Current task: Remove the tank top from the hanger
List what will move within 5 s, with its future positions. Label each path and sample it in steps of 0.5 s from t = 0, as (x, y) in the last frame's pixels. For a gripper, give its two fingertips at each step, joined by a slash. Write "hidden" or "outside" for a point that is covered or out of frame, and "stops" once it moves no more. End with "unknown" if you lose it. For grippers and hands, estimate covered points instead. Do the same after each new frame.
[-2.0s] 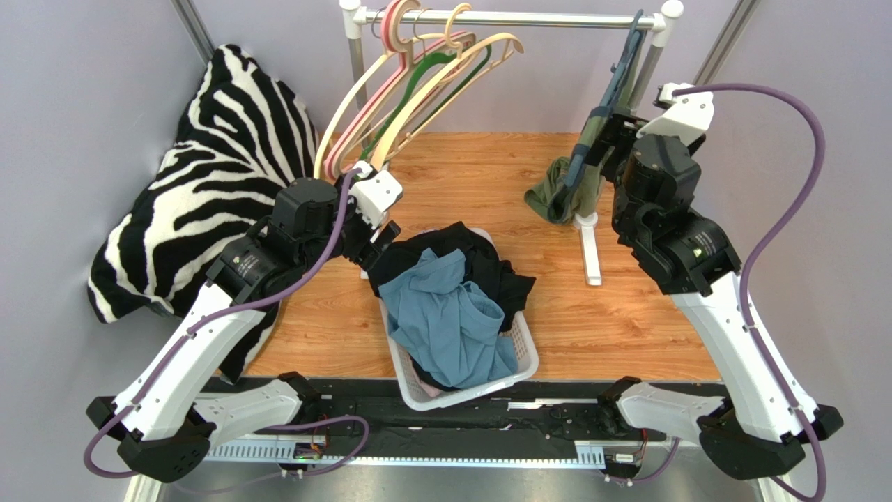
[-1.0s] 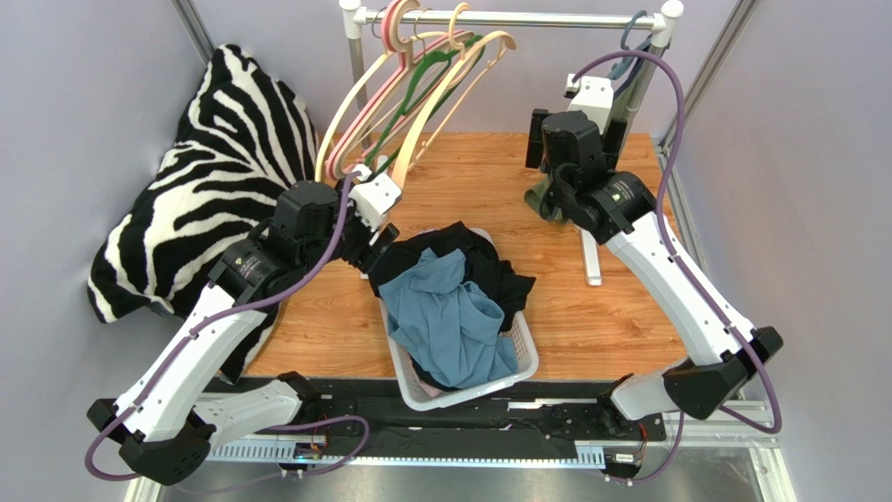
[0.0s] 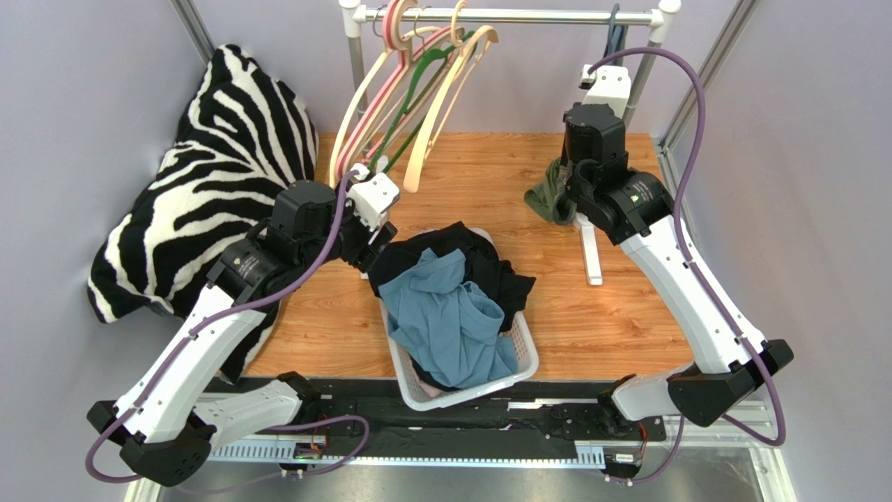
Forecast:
olive green tank top: (571, 162) (560, 153) (553, 154) (551, 154) (549, 147) (565, 161) (583, 177) (596, 174) (605, 132) (558, 146) (468, 220)
blue plastic hanger: (596, 92) (572, 87) (558, 93) (556, 95) (555, 87) (580, 100) (609, 109) (641, 85) (690, 47) (622, 46) (471, 116)
robot's left gripper: (363, 217)/(388, 242) (361, 216)/(386, 241) (360, 216)/(384, 241) (359, 216)/(384, 241) (360, 216)/(384, 240) (360, 216)/(384, 240) (359, 216)/(384, 240) (353, 214)/(380, 241) (351, 215)/(378, 242) (340, 217)/(370, 245) (293, 229)/(328, 270)
robot's right gripper: (584, 135)/(590, 136) (573, 110)/(579, 110) (575, 144)/(580, 143) (561, 127)/(566, 126) (589, 115)/(595, 114) (590, 143)/(596, 142) (712, 163)/(719, 159) (701, 129)/(707, 123) (839, 69)/(845, 60) (702, 52)/(707, 46) (559, 136)/(562, 131)

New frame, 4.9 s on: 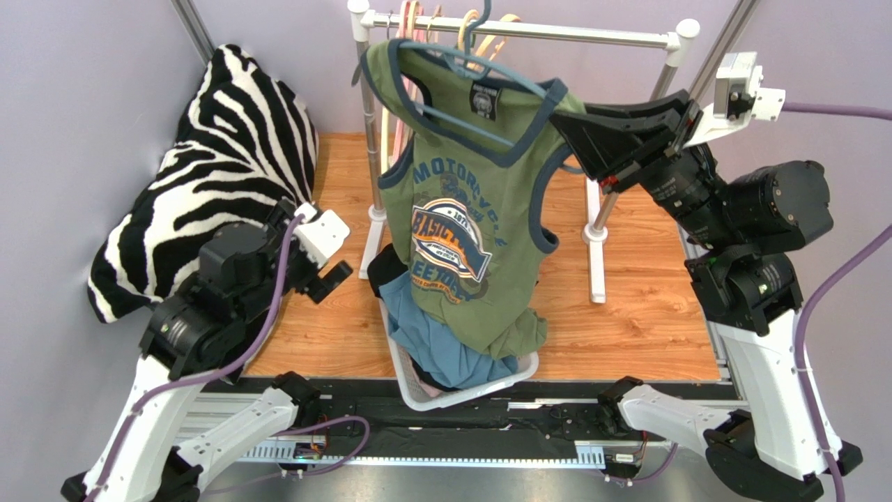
olive green tank top: (467, 209) (474, 271) (474, 285) (469, 294) (467, 294) (465, 290) (462, 286) (460, 285) (460, 286) (470, 283) (474, 284)
blue plastic hanger: (474, 95) (455, 216) (450, 240) (434, 266) (425, 268) (425, 256) (423, 245) (422, 243) (422, 246) stops
robot's left gripper: (305, 224)/(340, 262) (256, 229)/(297, 279) (365, 221)/(379, 275) (378, 235)/(385, 291) (387, 253)/(389, 274) (385, 264)/(386, 270) (374, 246)/(376, 251) (374, 245)/(375, 250) (373, 249)/(374, 255) (372, 253)/(373, 259) (362, 260)/(363, 265)
robot's right gripper: (557, 110)/(561, 106) (541, 228)/(543, 221) (526, 253)/(527, 246) (516, 265)/(516, 257) (491, 272)/(491, 265) (493, 268)/(497, 227) (540, 279)/(564, 221) (499, 267)/(511, 235) (492, 247)/(492, 247) (540, 234)/(540, 234) (566, 207)/(566, 207)

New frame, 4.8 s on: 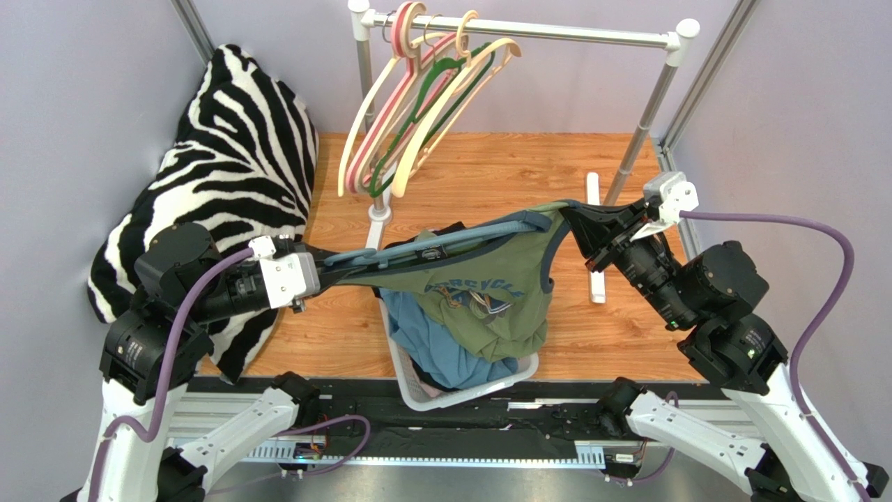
olive green tank top: (477, 282) (469, 291) (464, 293) (464, 294) (464, 295) (459, 302) stops
blue plastic hanger: (426, 247) (424, 254) (429, 266) (425, 272) (421, 275) (423, 279) (433, 289) (439, 292) (440, 287) (447, 277) (452, 272)
robot's left gripper: (365, 257)/(367, 262) (360, 256)/(362, 261) (373, 265)/(374, 270) (362, 273)/(363, 278) (360, 276)/(361, 282) (364, 275)/(364, 281) (394, 284)/(394, 289) (398, 289)/(397, 294) (397, 285)/(397, 290) (361, 218)/(376, 276) (370, 267)/(380, 297)
robot's right gripper: (561, 205)/(561, 205) (529, 258)/(567, 223) (560, 278)/(596, 220) (513, 286)/(537, 241) (533, 261)/(533, 261) (529, 291)/(548, 258) (536, 302)/(549, 251) (496, 303)/(499, 263) (489, 293)/(489, 285) (510, 293)/(510, 292) (531, 294)/(532, 293)

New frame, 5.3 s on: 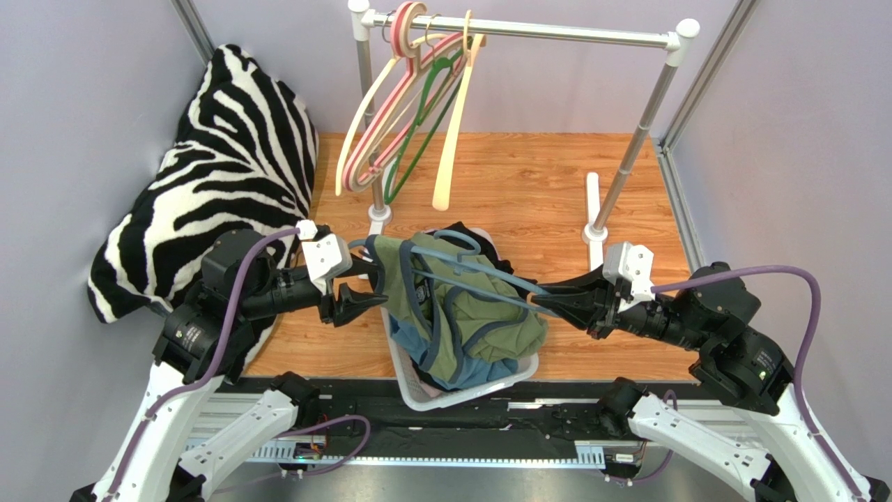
olive green tank top: (454, 307) (455, 307) (457, 307) (459, 307) (460, 305) (457, 300) (454, 298) (465, 300) (467, 311) (466, 331) (465, 337)
blue plastic hanger: (453, 271) (458, 270) (474, 273) (478, 274) (482, 274) (508, 284) (565, 294) (604, 214) (579, 154) (562, 122) (554, 101)
robot's left gripper: (379, 268)/(389, 296) (393, 268)/(393, 268) (376, 266)/(380, 278) (393, 270)/(406, 307) (406, 284)/(406, 286) (388, 264)/(388, 264) (386, 237)/(386, 237) (427, 255)/(427, 255) (452, 254)/(452, 254) (425, 305)/(425, 305) (422, 301)/(428, 339)
robot's right gripper: (531, 294)/(531, 292) (531, 294)/(532, 293) (557, 302)/(557, 301) (560, 304)/(560, 302) (558, 302)/(558, 301) (587, 317)/(588, 315) (665, 350)/(665, 348) (656, 256)/(657, 255) (602, 166)/(604, 166) (577, 145)/(578, 145) (576, 127)/(577, 127)

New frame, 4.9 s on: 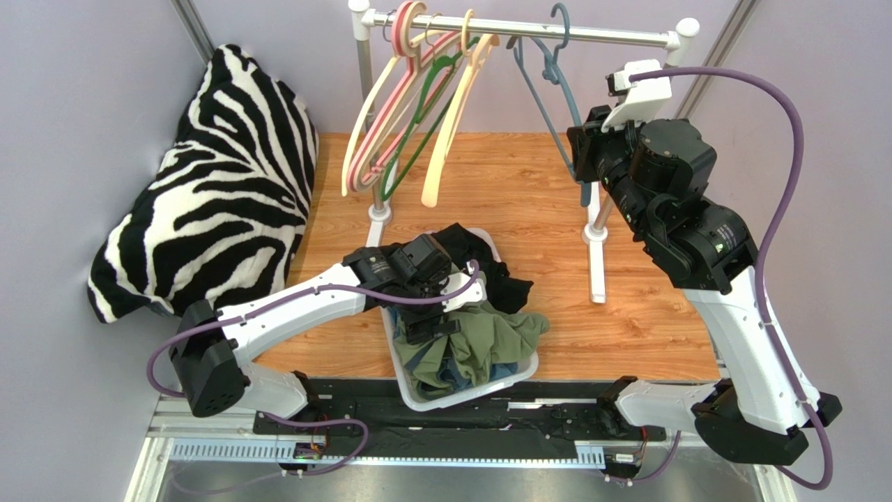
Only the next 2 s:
olive green tank top: (466, 339) (461, 326) (458, 321) stops
robot's left gripper: (424, 301)/(430, 339) (400, 264)/(411, 312) (367, 216)/(391, 264) (238, 120)/(298, 152) (258, 206)/(302, 215)
robot's right gripper: (576, 130)/(577, 129) (569, 128)/(570, 128) (532, 170)/(571, 167) (567, 197)/(617, 192) (588, 231)/(638, 234)

